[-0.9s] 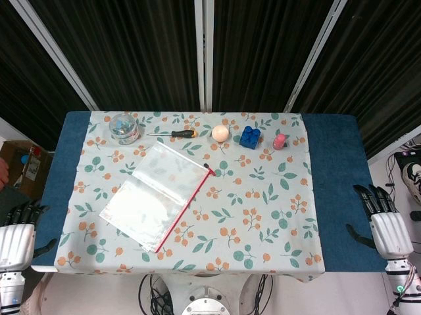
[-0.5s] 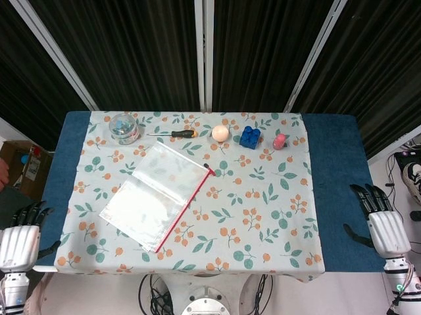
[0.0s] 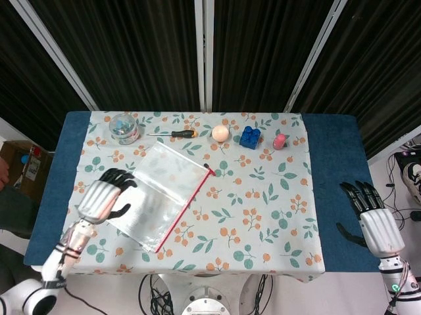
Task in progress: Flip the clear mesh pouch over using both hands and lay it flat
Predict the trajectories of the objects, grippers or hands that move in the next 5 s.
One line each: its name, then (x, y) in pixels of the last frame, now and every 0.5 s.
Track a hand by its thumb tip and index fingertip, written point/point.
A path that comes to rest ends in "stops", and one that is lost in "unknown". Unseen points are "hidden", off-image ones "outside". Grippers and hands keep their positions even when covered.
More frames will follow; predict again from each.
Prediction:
left robot hand: (130, 205)/(136, 186) (178, 178)/(178, 169) (203, 166)/(200, 161) (212, 170)/(209, 164) (231, 193)/(229, 186) (226, 193)/(234, 180) (220, 187)/(227, 174) (217, 184)/(223, 166) (216, 184)/(222, 160) (216, 177)/(220, 162) (195, 178)/(196, 171)
right robot hand: (337, 223)/(340, 184) (338, 222)/(342, 183) (340, 221)/(344, 181) (341, 220)/(345, 180) (340, 220)/(345, 180) (342, 220)/(347, 181) (342, 220)/(347, 180) (343, 220)/(348, 180) (343, 220)/(349, 180) (334, 214)/(337, 174) (294, 202)/(285, 163)

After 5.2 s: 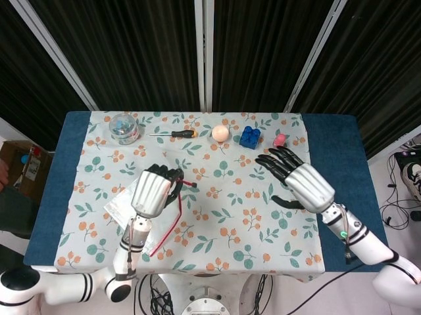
clear mesh pouch with red zipper: (146, 201) (141, 213) (139, 222) (138, 222) (140, 214) (150, 196) (165, 183) (173, 182) (178, 186) (184, 191) (197, 194)
left robot hand: (182, 182)/(182, 175) (170, 202)/(171, 196) (167, 210)/(167, 205) (164, 209)/(164, 203) (160, 207)/(160, 202) (154, 206)/(154, 201) (147, 208)/(147, 203) (136, 210)/(136, 204) (130, 210)/(130, 195) (126, 211)/(125, 180) (102, 201)/(97, 168)
right robot hand: (272, 198)/(256, 159) (223, 192)/(196, 158) (189, 203)/(167, 183) (175, 206)/(161, 194) (169, 197)/(165, 193) (172, 186)/(169, 183) (184, 181)/(181, 178) (195, 178)/(192, 175) (202, 183)/(199, 181) (209, 196)/(206, 194) (246, 229)/(219, 197)

